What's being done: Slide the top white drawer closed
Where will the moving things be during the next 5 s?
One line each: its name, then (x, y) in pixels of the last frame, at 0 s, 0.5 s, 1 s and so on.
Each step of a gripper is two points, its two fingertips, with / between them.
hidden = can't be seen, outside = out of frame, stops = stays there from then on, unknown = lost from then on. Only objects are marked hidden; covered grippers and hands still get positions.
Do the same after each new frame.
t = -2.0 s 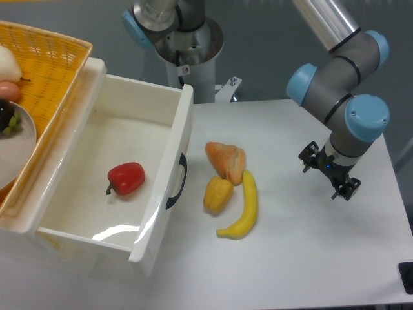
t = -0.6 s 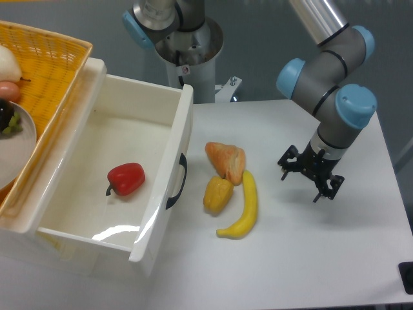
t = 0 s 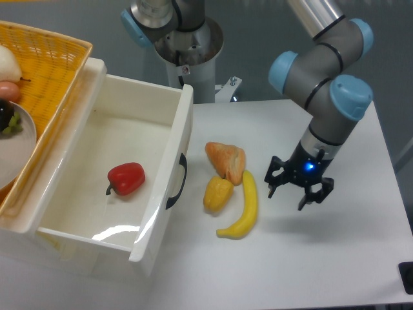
top white drawer: (119, 170) (119, 170) (119, 170) (119, 170) (118, 170) (117, 169) (116, 169) (112, 167) (106, 165) (99, 164) (88, 163)
red bell pepper: (126, 178) (126, 178) (126, 178) (126, 178) (125, 178) (124, 178) (123, 178) (118, 176) (113, 173) (105, 172) (92, 170)
gripper: (299, 206)/(273, 195) (257, 209)/(252, 207) (235, 195)/(233, 193) (211, 185)/(208, 184) (197, 184)/(195, 182) (194, 183)/(191, 182) (188, 182)/(186, 181) (182, 182)/(179, 180) (175, 177)/(173, 176) (168, 175)/(165, 173) (152, 174)/(149, 172)

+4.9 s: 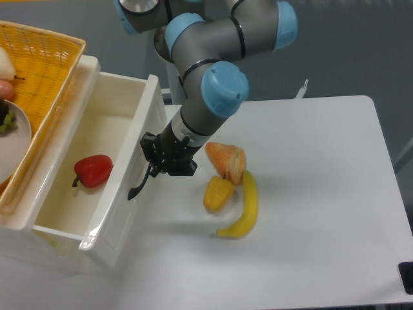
top white drawer: (90, 163) (82, 162) (77, 161) (71, 161) (64, 160) (57, 158) (50, 157) (46, 157) stops
red bell pepper: (94, 170) (85, 170) (79, 169) (73, 167) (65, 166) hidden hidden hidden hidden hidden hidden
gripper: (155, 174)/(152, 172) (147, 175)/(144, 173) (139, 176)/(137, 174) (132, 177)/(130, 176) (121, 178)/(118, 176) (113, 178)/(110, 176) (101, 183)/(98, 182) (94, 182)/(91, 180) (123, 196)/(106, 186) (215, 198)/(176, 186) (285, 192)/(248, 179)

